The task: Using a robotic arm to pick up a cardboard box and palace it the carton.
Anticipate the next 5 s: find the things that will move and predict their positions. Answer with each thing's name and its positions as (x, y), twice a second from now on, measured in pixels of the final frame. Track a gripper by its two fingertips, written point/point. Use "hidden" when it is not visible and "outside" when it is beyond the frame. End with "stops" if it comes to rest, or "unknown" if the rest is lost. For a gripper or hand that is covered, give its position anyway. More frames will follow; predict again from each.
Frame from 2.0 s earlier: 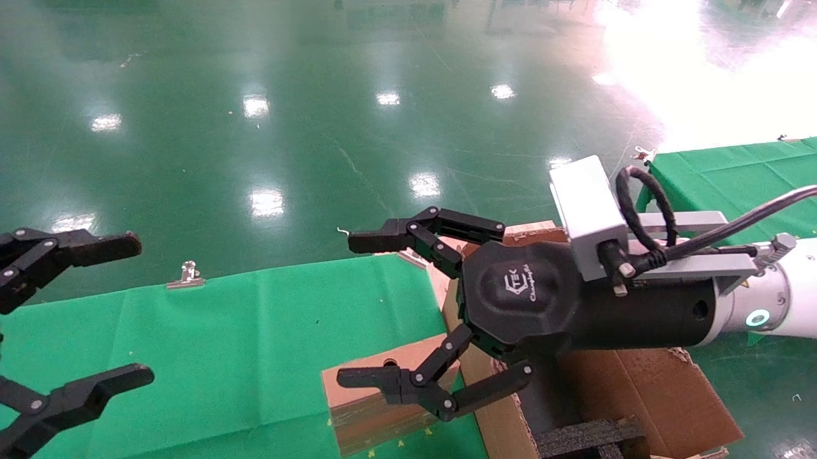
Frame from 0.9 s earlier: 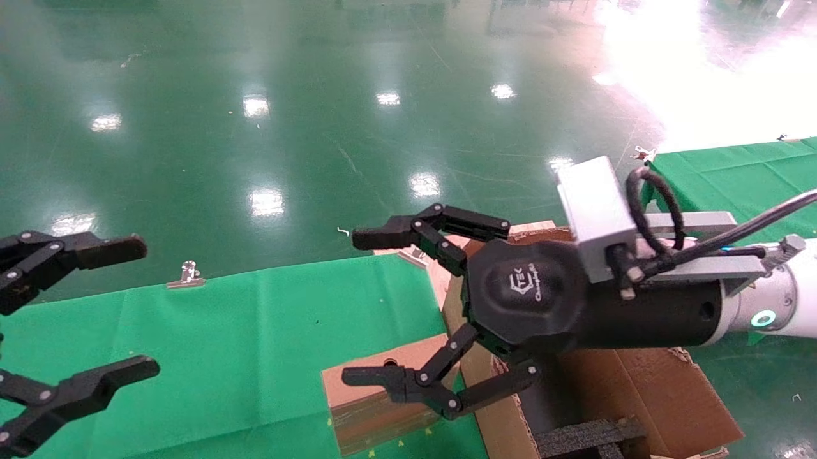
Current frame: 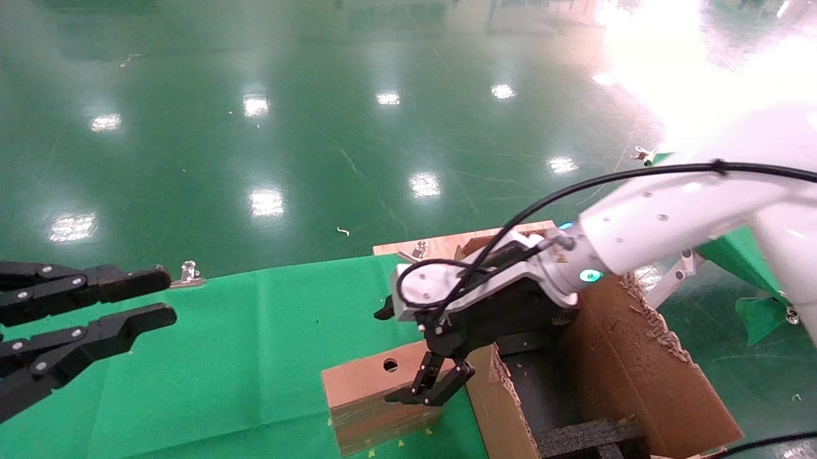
small brown cardboard box: (388, 394) (388, 394) (388, 394) (388, 394) (388, 394) (383, 385) (375, 244) (451, 178) (583, 237) (613, 289) (615, 288)
robot's left gripper: (71, 337)/(66, 291) (74, 318)/(72, 307) (73, 316)/(73, 309) (73, 328)/(69, 298) (64, 357)/(55, 278) (48, 381)/(38, 266) (43, 388)/(33, 264) stops
robot's right gripper: (388, 393)/(377, 327) (408, 393)/(389, 337) (421, 398)/(396, 345) (419, 397)/(396, 347) (413, 391)/(397, 357) (401, 372)/(394, 355) (386, 244)/(382, 227) (444, 165)/(442, 147) (591, 216)/(592, 200) (632, 279)/(633, 263) (638, 280)/(642, 265)

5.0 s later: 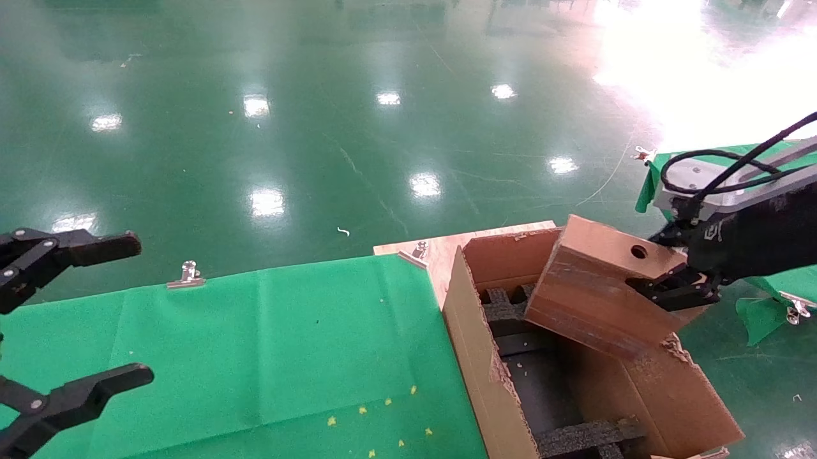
small brown cardboard box: (615, 288) (642, 308) (654, 316) (650, 319) (639, 323) (631, 330) (624, 342) (615, 350) (608, 355) (604, 361) (600, 365)
robot's right gripper: (638, 280)/(642, 265) (652, 286)/(664, 278) (660, 298)/(674, 294) (659, 298)/(673, 295) (648, 305)/(662, 303) (640, 312)/(653, 310) (631, 327)/(643, 325) (620, 336)/(630, 334) (612, 344)/(621, 342) (607, 359)/(615, 356) (599, 366)/(607, 362)

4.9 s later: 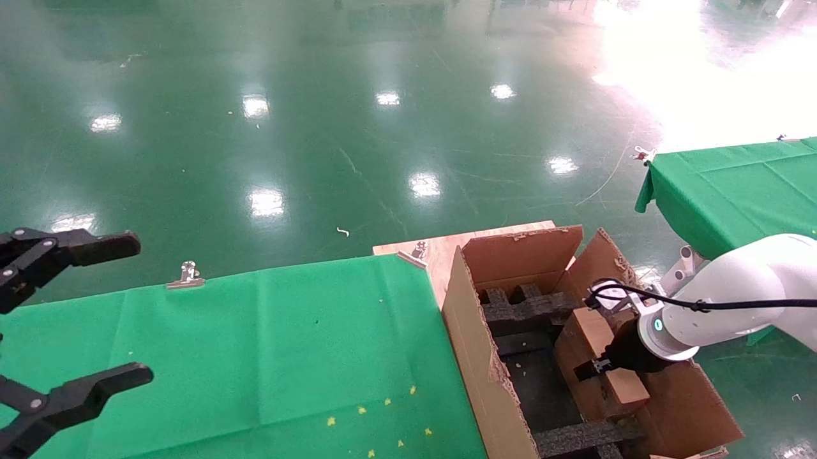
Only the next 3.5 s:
small brown cardboard box: (600, 365) (599, 366) (599, 366) (592, 368) (585, 369) (578, 371) stops
robot's right gripper: (600, 364)/(608, 361) (599, 368)/(607, 365) (598, 366)/(614, 360) (580, 326)/(612, 314) (509, 241)/(549, 228) (479, 228)/(519, 215) (434, 260)/(470, 239) (380, 300)/(409, 262)

